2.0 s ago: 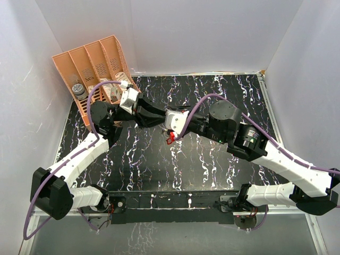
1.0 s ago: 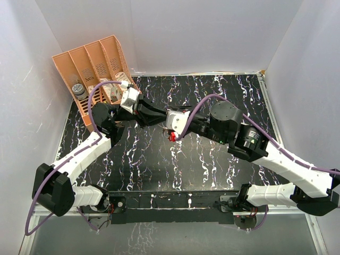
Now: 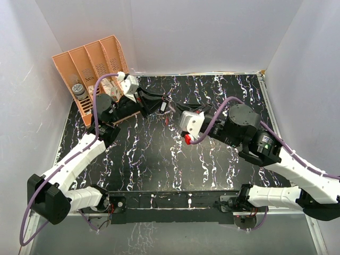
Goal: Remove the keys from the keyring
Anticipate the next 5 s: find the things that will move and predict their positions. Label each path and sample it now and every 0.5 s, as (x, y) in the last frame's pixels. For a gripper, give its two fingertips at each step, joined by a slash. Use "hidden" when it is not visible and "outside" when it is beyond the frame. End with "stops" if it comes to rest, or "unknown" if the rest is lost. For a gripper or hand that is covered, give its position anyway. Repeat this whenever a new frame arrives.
large metal keyring with clips: (166, 107) (162, 105) (160, 108) (158, 111) (157, 111) (155, 110) (154, 109) (155, 110) (156, 110) (155, 109) (153, 108)
key with red tag: (166, 121) (163, 120) (162, 124) (162, 127) (162, 127) (160, 125) (159, 123) (159, 125) (161, 130) (159, 126) (156, 124)
robot's left gripper: (168, 96)/(169, 98) (166, 94)/(167, 96) (165, 98)/(166, 100) (161, 98)/(163, 101) (161, 100)/(162, 102) (160, 99)/(162, 102) (159, 98)/(160, 100) (158, 98)/(160, 101) (158, 98)/(159, 100) (156, 95)/(158, 97) (155, 95)/(156, 97)
robot's right gripper: (174, 106)/(175, 104) (174, 102)/(176, 99) (166, 105)/(173, 98) (161, 109)/(167, 100) (159, 109)/(164, 100) (158, 105)/(159, 103) (158, 105)/(159, 104) (163, 98)/(164, 97) (163, 97)/(164, 96) (159, 102)/(160, 100) (157, 104)/(158, 102)

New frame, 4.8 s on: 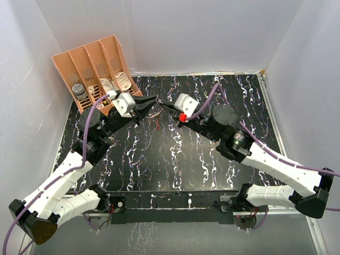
large metal keyring with clips: (154, 108) (152, 107) (152, 107) (152, 107) (153, 107) (151, 105) (140, 90) (143, 96) (148, 105) (151, 108) (154, 108)
key with black tag: (161, 104) (158, 104) (158, 104) (158, 105) (159, 105) (158, 107) hidden hidden hidden (200, 120) hidden
key with red tag: (158, 125) (155, 122) (155, 122) (155, 121) (157, 122) (155, 120) (150, 109) (150, 113) (150, 120) (153, 123) (157, 124)
robot's left gripper: (156, 95)/(157, 98) (154, 94)/(156, 97) (153, 94)/(155, 96) (153, 94)/(155, 96) (155, 94)/(156, 95) (153, 92)/(155, 94) (136, 75)/(139, 77) (135, 80)/(138, 82) (149, 93)/(151, 94) (153, 96)/(155, 97) (154, 95)/(156, 97)
robot's right gripper: (159, 103)/(160, 102) (155, 103)/(156, 102) (154, 104)/(155, 102) (154, 105)/(155, 104) (157, 107)/(158, 105) (152, 106)/(153, 104) (160, 127)/(160, 125) (193, 99)/(194, 98) (207, 116)/(208, 116) (203, 123)/(207, 122) (199, 119)/(204, 117)

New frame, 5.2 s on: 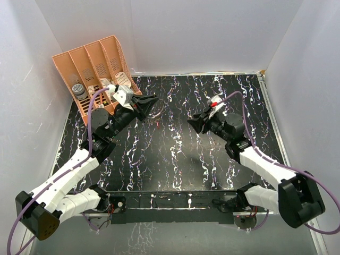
large metal keyring with clips: (155, 108) (159, 104) (160, 103) (161, 102) (161, 102) (156, 101) (178, 109) (183, 114) (184, 116) (186, 118) (183, 118)
key with red tag: (158, 124) (163, 120) (164, 118) (165, 117) (164, 115) (168, 107) hidden hidden hidden hidden hidden
robot's left gripper: (156, 95)/(158, 97) (159, 89)/(161, 90) (161, 89)/(162, 90) (161, 88)/(163, 89) (161, 88)/(163, 89) (147, 86)/(151, 88) (148, 94)/(153, 96) (166, 94)/(172, 103) (177, 108)/(180, 122) (177, 99)/(179, 111) (176, 92)/(176, 99)
robot's right gripper: (188, 119)/(193, 115) (168, 132)/(173, 126) (163, 124)/(168, 118) (160, 121)/(165, 114) (162, 116)/(163, 115) (171, 107)/(172, 106) (187, 99)/(188, 98) (187, 104)/(188, 103) stops

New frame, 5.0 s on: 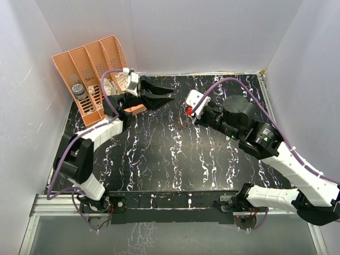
robot's left gripper: (174, 91)/(174, 98) (178, 102)/(176, 111) (184, 108)/(181, 117) (182, 103)/(181, 112) (182, 104)/(181, 113) (184, 108)/(182, 116) (185, 109)/(183, 116) (185, 111)/(184, 116) (186, 113)/(184, 117) stops
robot's right gripper: (188, 106)/(188, 104) (187, 106)/(188, 105) (185, 106)/(186, 105) (186, 107)/(187, 105) (184, 109)/(185, 107) (183, 110)/(183, 108) stops

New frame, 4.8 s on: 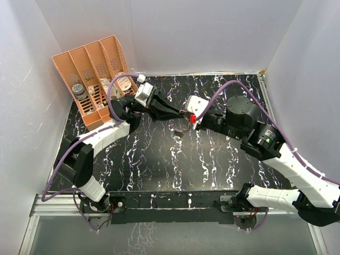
large metal keyring with clips: (181, 124) (181, 120) (179, 115) (177, 111) (174, 109) (172, 108) (170, 100) (160, 89) (155, 101) (159, 120) (165, 127)
robot's left gripper: (185, 114)/(184, 116) (186, 109)/(185, 111) (185, 100)/(185, 102) (183, 97)/(183, 99) (182, 95)/(182, 97) (179, 95)/(180, 97) (176, 96)/(177, 98) (156, 69)/(158, 71) (150, 86)/(152, 87) (162, 114)/(163, 115) (168, 119)/(169, 119)
robot's right gripper: (181, 110)/(182, 108) (182, 108)/(183, 107) (184, 105)/(185, 103) (184, 103)/(185, 102) (181, 102)/(182, 100) (177, 103)/(178, 102) (172, 107)/(173, 105) (169, 143)/(170, 141) (199, 97)/(200, 96) (216, 88)/(217, 87) (216, 98)/(217, 98)

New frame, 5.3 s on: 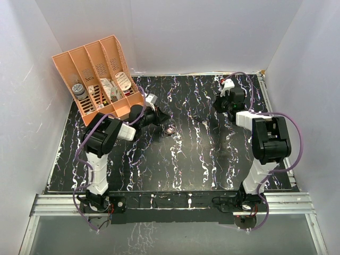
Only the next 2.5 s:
robot's left gripper: (170, 116)/(171, 117) (169, 112)/(174, 115) (161, 107)/(173, 111) (134, 97)/(152, 100) (124, 107)/(144, 110) (119, 109)/(139, 111)
robot's right gripper: (214, 104)/(215, 104) (213, 111)/(216, 110) (212, 100)/(227, 99) (224, 95)/(244, 95) (231, 97)/(253, 98) (236, 102)/(258, 105)

